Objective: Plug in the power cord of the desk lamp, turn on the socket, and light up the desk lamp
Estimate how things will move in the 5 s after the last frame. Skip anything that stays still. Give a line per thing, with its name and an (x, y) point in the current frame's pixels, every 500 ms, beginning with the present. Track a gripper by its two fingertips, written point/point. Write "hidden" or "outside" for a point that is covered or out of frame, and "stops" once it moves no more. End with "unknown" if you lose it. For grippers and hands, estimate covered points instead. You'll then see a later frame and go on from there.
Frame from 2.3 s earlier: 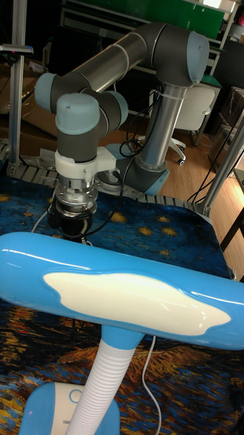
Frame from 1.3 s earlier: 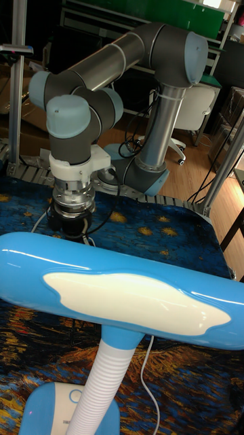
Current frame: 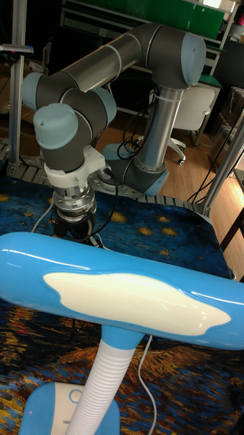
black two-finger gripper: (91, 273)/(85, 266) (96, 272)/(90, 266) (100, 271)/(94, 265) (100, 271)/(94, 265) (100, 272)/(94, 266) (100, 274)/(94, 268) (97, 276)/(91, 269) (96, 277)/(90, 271) (97, 278)/(91, 272) stops

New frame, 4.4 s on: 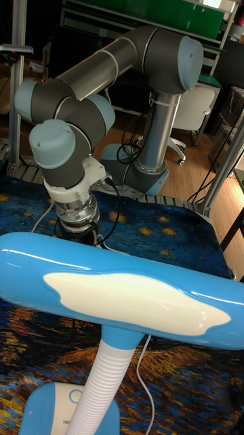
black two-finger gripper: (98, 278)/(91, 272) (97, 279)/(91, 273) (97, 280)/(91, 274) (97, 281)/(91, 275) (96, 282)/(90, 276) (95, 283)/(89, 277) (94, 284)/(88, 277) (91, 286)/(82, 275) (90, 286)/(79, 272) (97, 282)/(88, 267) (97, 280)/(90, 268)

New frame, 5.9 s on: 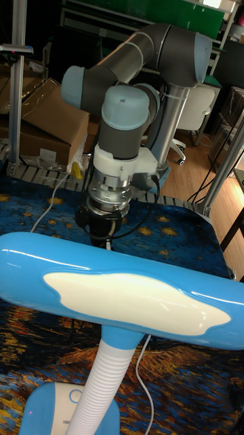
black two-finger gripper: (98, 276)/(96, 269) (101, 276)/(102, 272) (104, 279)/(107, 278) (106, 287)/(109, 287) (104, 287)/(107, 288) (101, 287)/(104, 288) (99, 287)/(102, 288) (98, 288)/(101, 289) stops

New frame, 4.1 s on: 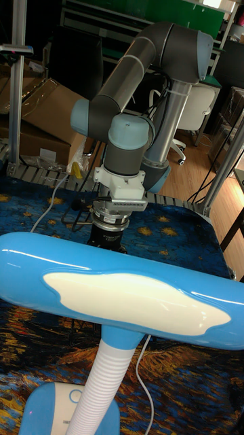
black two-finger gripper: (97, 290)/(100, 290) (97, 289)/(100, 290) (98, 289)/(101, 290) (97, 289)/(100, 289) (95, 288)/(98, 288) (93, 287)/(96, 288) (97, 285)/(100, 286) (103, 281)/(106, 282) (109, 279)/(112, 279) (111, 280)/(115, 280) (114, 281)/(117, 282)

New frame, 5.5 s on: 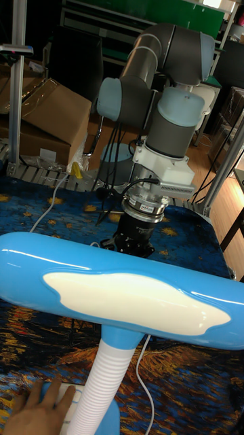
black two-finger gripper: (116, 285)/(119, 286) (109, 282)/(112, 283) (99, 278)/(102, 279) (97, 278)/(100, 278) (99, 279)/(102, 279) (97, 281)/(100, 278) (96, 282)/(99, 277) (94, 284)/(97, 276) (93, 287)/(95, 279) (93, 287)/(95, 280) (93, 287)/(94, 282)

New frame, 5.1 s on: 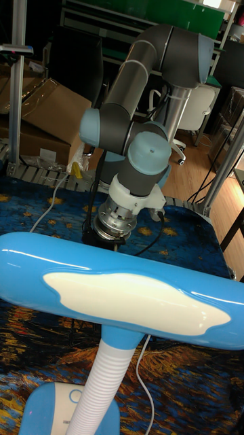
black two-finger gripper: (93, 287)/(94, 282) (95, 282)/(96, 278) (97, 281)/(98, 278) (96, 295)/(98, 293) (95, 309)/(98, 308) (90, 324)/(93, 324) (84, 343)/(88, 343) (81, 356)/(84, 356) (81, 364)/(85, 364) (81, 373)/(85, 374) (79, 387)/(82, 388)

